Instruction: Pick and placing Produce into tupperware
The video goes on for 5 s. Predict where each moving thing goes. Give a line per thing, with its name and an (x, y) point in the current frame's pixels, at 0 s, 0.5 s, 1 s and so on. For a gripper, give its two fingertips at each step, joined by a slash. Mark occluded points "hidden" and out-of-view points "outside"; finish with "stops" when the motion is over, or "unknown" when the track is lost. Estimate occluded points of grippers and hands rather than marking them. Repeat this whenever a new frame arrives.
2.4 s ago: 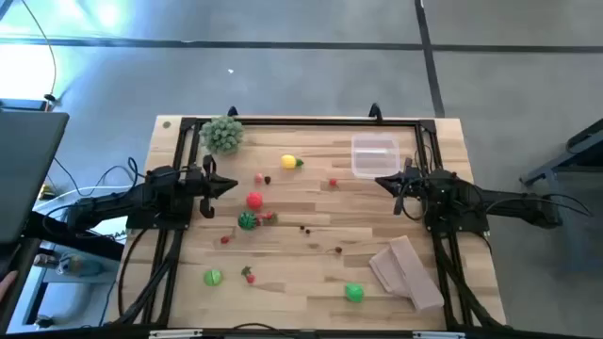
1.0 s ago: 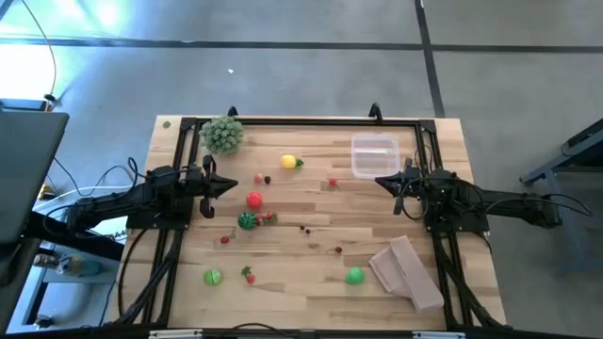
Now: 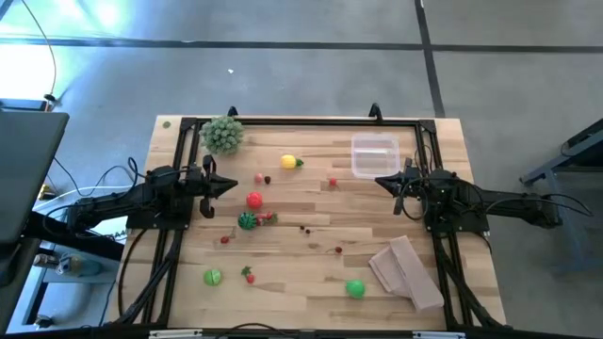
clear plastic container: (375, 155) (375, 155) (375, 155) (375, 155) (375, 155) (375, 155) (375, 155) (375, 155) (375, 158) (375, 165) (375, 169)
robot's left gripper: (238, 183)/(238, 183) (238, 183)/(238, 183) (238, 183)/(238, 183) (238, 183)/(238, 183) (237, 179)/(237, 179) (224, 165)/(224, 165) (231, 148)/(231, 148) (254, 152)/(254, 152) stops
robot's right gripper: (375, 180)/(375, 180) (375, 180)/(375, 180) (375, 180)/(375, 180) (375, 180)/(375, 180) (375, 177)/(375, 177) (396, 151)/(396, 151) (398, 111)/(398, 111) (378, 121)/(378, 121) (368, 137)/(368, 137) (359, 143)/(359, 143) (370, 142)/(370, 142)

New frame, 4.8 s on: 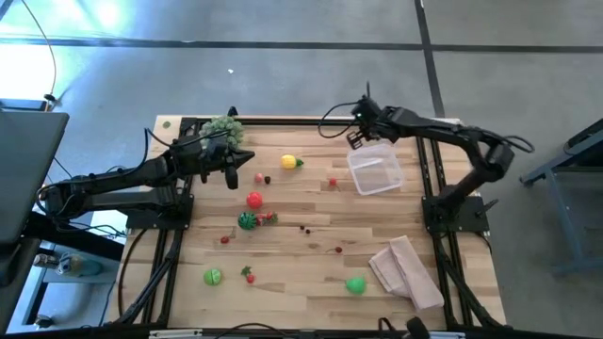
clear plastic container: (375, 169) (375, 169) (374, 169) (360, 164) (338, 159) (321, 170) (319, 178) (317, 186) stops
small red berry: (333, 182) (333, 182) (333, 182) (330, 183) (327, 187) (327, 197) (329, 203) (331, 210) stops
robot's right gripper: (365, 130)/(365, 130) (371, 161)/(371, 161) (356, 169)/(356, 169) (337, 160)/(337, 160) (312, 162)/(312, 162) (306, 188)/(306, 188) (308, 204)/(308, 204) (308, 206)/(308, 206) (315, 193)/(315, 193) (326, 182)/(326, 182) (331, 179)/(331, 179)

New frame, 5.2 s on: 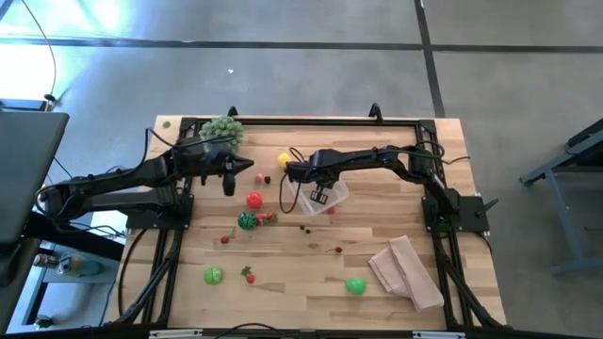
robot's left gripper: (254, 164)/(254, 164) (248, 166)/(248, 166) (247, 167)/(247, 167) (247, 167)/(247, 167) (247, 167)/(247, 167) (248, 167)/(248, 167) (248, 167)/(248, 167) (248, 175)/(248, 175) stops
robot's right gripper: (329, 179)/(329, 179) (324, 166)/(324, 166) (356, 144)/(356, 144) (376, 201)/(376, 201) (371, 241)/(371, 241) (366, 242)/(366, 242) (368, 256)/(370, 249) (365, 274)/(367, 264) (364, 279)/(368, 266) (357, 280)/(360, 264) (350, 287)/(353, 271)

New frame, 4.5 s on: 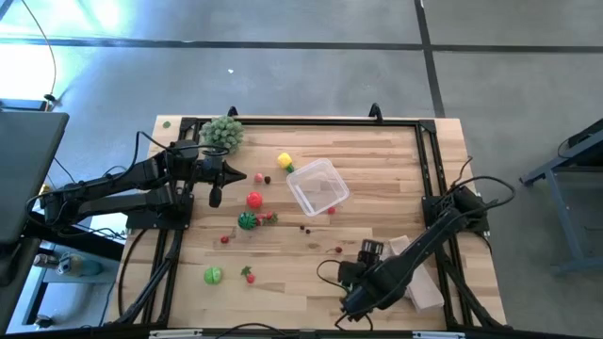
robot's right gripper: (357, 280)/(360, 264) (350, 287)/(353, 271) (355, 284)/(358, 269) (356, 292)/(358, 277) (356, 294)/(359, 279) (355, 291)/(358, 277) (354, 290)/(358, 276) (354, 290)/(358, 276) (356, 290)/(362, 271) stops

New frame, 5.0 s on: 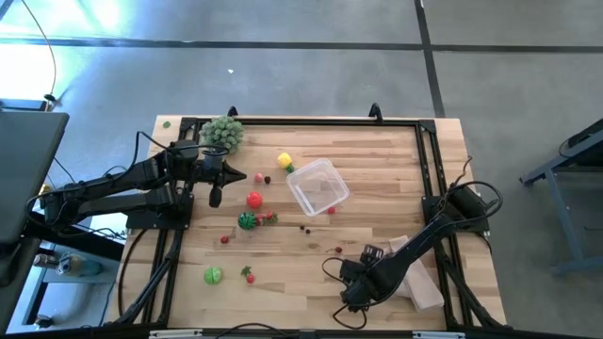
bright green toy fruit: hidden hidden hidden hidden hidden (320, 247) (313, 200) (305, 155) (309, 171) (309, 183) (309, 189)
robot's right gripper: (357, 287)/(362, 267) (357, 285)/(361, 267) (357, 284)/(360, 269) (355, 283)/(359, 268) (344, 284)/(347, 268) (318, 251)/(323, 235) (310, 203)/(317, 189) (304, 164)/(310, 151) (309, 181)/(313, 171) (310, 190)/(314, 180) (309, 193)/(314, 183)

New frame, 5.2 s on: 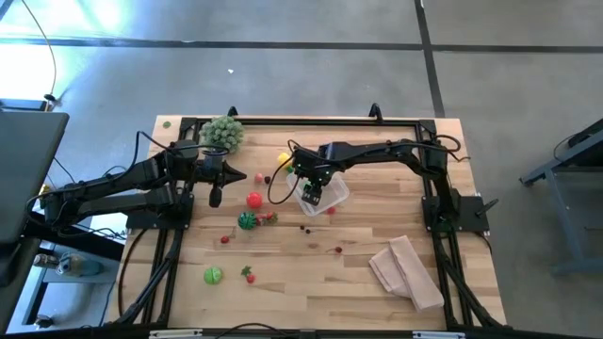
robot's right gripper: (309, 193)/(313, 183) (309, 194)/(314, 181) (319, 183)/(324, 169) (348, 206)/(355, 190) (351, 249)/(353, 233) (339, 258)/(340, 242) (336, 259)/(338, 243) (338, 256)/(340, 245) (338, 253)/(340, 246) stops

